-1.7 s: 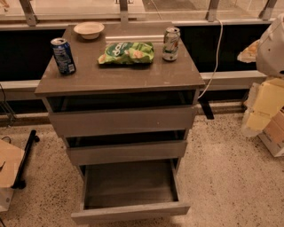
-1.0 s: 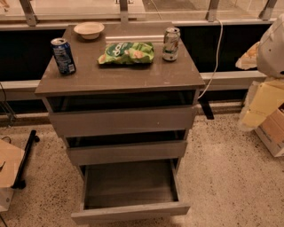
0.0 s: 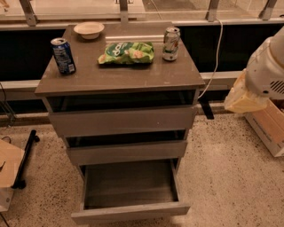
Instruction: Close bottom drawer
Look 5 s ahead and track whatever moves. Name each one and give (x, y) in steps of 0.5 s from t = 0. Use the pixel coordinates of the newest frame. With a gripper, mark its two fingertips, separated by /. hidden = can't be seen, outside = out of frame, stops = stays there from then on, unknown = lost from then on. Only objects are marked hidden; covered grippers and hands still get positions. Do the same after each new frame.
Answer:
robot gripper with yellow fingers: (226, 102)/(226, 108) (216, 115)/(216, 121) (207, 128)/(206, 133) (203, 135)/(202, 140) (194, 150)/(193, 155) (190, 153)/(189, 158) (182, 162)/(181, 166) (177, 169)/(176, 173) (175, 175)/(175, 179) (174, 180)/(174, 184) (176, 185)/(176, 189)

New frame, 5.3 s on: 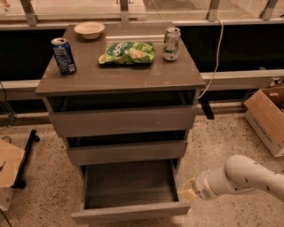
gray wooden drawer: (130, 191) (130, 191) (130, 191) (130, 191) (130, 191) (130, 191) (130, 191) (130, 184) (129, 177) (129, 171) (129, 171)
robot gripper with yellow fingers: (178, 190)/(179, 194) (178, 197)/(179, 202) (178, 204)/(178, 209) (176, 209)/(176, 213) (173, 213)/(173, 217) (170, 216)/(169, 220) (165, 215)/(164, 219) (162, 210)/(162, 215) (159, 202)/(159, 207) (158, 197)/(157, 201) (158, 194)/(158, 198)

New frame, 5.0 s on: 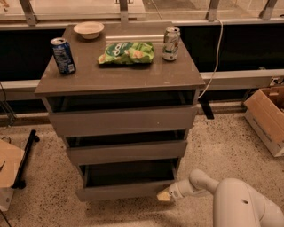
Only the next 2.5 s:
gray wooden drawer: (129, 171) (128, 167) (128, 162) (128, 158) stops
robot gripper with yellow fingers: (158, 194)/(158, 198) (156, 188)/(156, 192) (155, 183)/(155, 187) (154, 180)/(153, 184) (154, 180)/(153, 184) (156, 178)/(149, 189)

